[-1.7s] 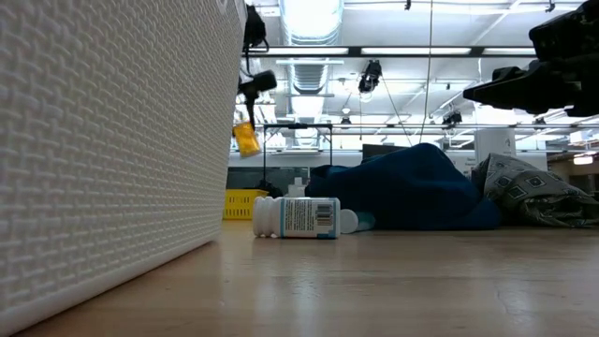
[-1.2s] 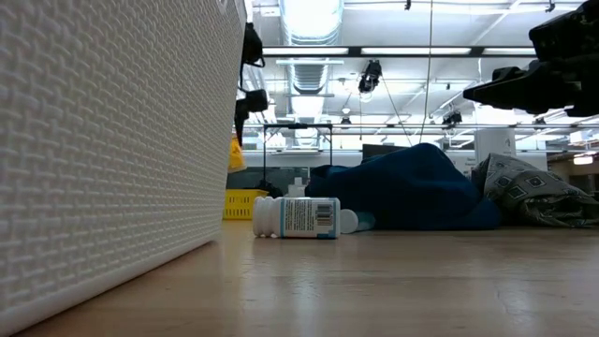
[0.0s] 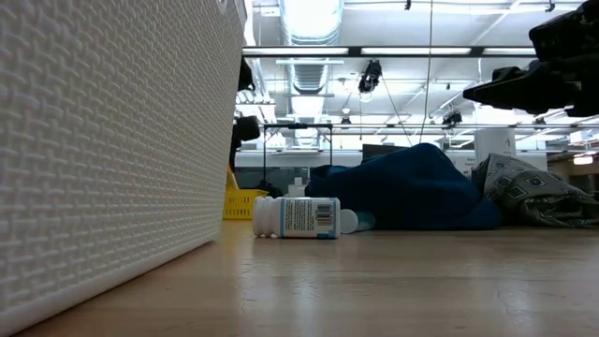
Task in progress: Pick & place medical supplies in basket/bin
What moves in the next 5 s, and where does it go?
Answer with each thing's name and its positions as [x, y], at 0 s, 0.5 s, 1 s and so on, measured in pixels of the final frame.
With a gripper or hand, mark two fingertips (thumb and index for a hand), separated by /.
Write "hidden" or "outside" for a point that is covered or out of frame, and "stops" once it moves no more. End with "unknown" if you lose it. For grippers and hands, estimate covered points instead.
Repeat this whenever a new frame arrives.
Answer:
amber pill bottle: [226, 182] [224, 190] [222, 198] stops
robot's left gripper: [214, 172]/[233, 166] [212, 180]/[231, 174] [209, 187]/[229, 181] [210, 187]/[230, 180] [208, 187]/[234, 178] [215, 179]/[240, 170] [211, 130]/[235, 119] [205, 74]/[223, 62] [169, 73]/[181, 54] [146, 58]/[148, 37] [148, 61]/[149, 39]

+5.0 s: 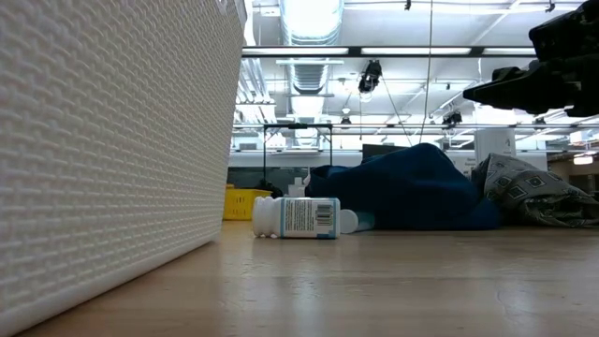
robot's left gripper: [148, 61]/[149, 39] [148, 62]/[150, 41] [148, 63]/[150, 41] [148, 63]/[150, 41] [148, 63]/[150, 41] [148, 63]/[150, 41] [148, 63]/[150, 41] [148, 70]/[150, 50] [135, 122]/[138, 109] [126, 138]/[130, 127] [126, 138]/[129, 127]
robot's right gripper: [473, 98]/[464, 98] [473, 98]/[464, 98] [473, 98]/[464, 98] [473, 98]/[464, 98] [468, 64]/[459, 67] [430, 64]/[422, 70] [369, 100]/[364, 108] [340, 118]/[335, 126] [320, 119]/[318, 131] [325, 116]/[319, 135] [320, 134]/[314, 150]

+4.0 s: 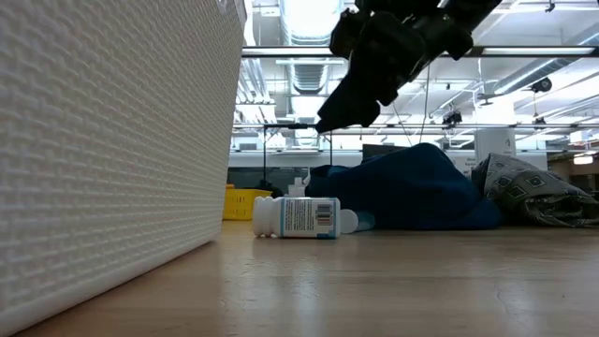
white medicine bottle with barcode label: [297, 217] [297, 217] [297, 217] [296, 217] [294, 217] [292, 217] [291, 217] [289, 185] [280, 136] [271, 100] [274, 95]
robot's left gripper: [135, 122]/[138, 109] [126, 138]/[130, 127] stops
robot's right gripper: [320, 119]/[318, 131] [325, 116]/[319, 135] [320, 134]/[314, 150] [303, 184]/[300, 191] [305, 218]/[301, 218] [304, 226]/[300, 224] [304, 225]/[300, 223] [301, 190]/[298, 190] [289, 142]/[291, 147] [271, 104]/[281, 113] [276, 88]/[284, 97]

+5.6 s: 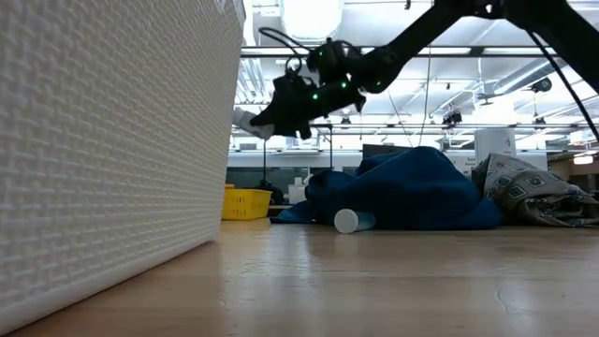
white medicine bottle with barcode label: [253, 124] [257, 139] hidden hidden hidden hidden [256, 171] [255, 170] [251, 174] [250, 175] [248, 169]
black cylindrical object: hidden hidden hidden [255, 80] [258, 111] [289, 92] [340, 38] [360, 16] [327, 22] [316, 14] hidden
human hand: outside outside outside [117, 61]/[363, 35] [114, 91]/[363, 67] outside outside outside outside outside outside
robot's right gripper: [252, 122]/[259, 131] [258, 139]/[265, 148] [254, 162]/[260, 171] [252, 162]/[258, 173] [252, 168]/[257, 181] [254, 159]/[261, 173] [253, 168]/[267, 177] [252, 166]/[266, 176] [251, 172]/[264, 181] stops

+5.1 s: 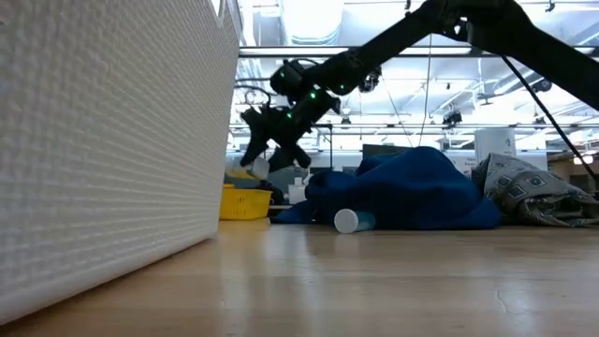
white medicine bottle with barcode label: [247, 168] [245, 167] [241, 167] [239, 170] [240, 175] [238, 173] [237, 180] [239, 192] [241, 195] stops
robot's right gripper: [244, 165]/[259, 174] [235, 162]/[253, 172] [232, 163]/[251, 173] [227, 164]/[246, 174] [231, 173]/[250, 183] [227, 170]/[249, 181] [224, 162]/[246, 174] [225, 164]/[247, 176] [228, 147]/[249, 158] [245, 156]/[265, 168] [248, 170]/[269, 180]

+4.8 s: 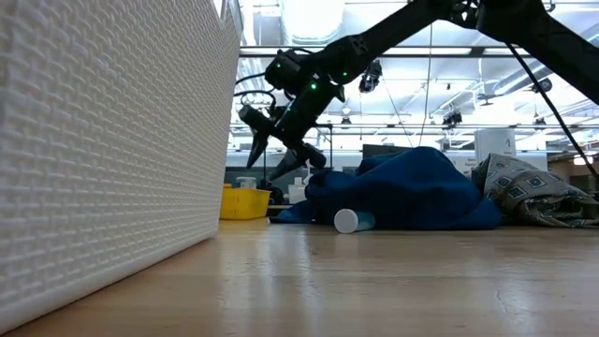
robot's right gripper: [249, 167]/[270, 178] [249, 180]/[270, 190] [250, 182]/[269, 191] [255, 185]/[267, 192] [247, 181]/[257, 186] [241, 176]/[246, 176] [239, 176]/[245, 176] [237, 178]/[242, 178] [236, 162]/[243, 163] [273, 123]/[280, 125] [248, 152]/[258, 154]

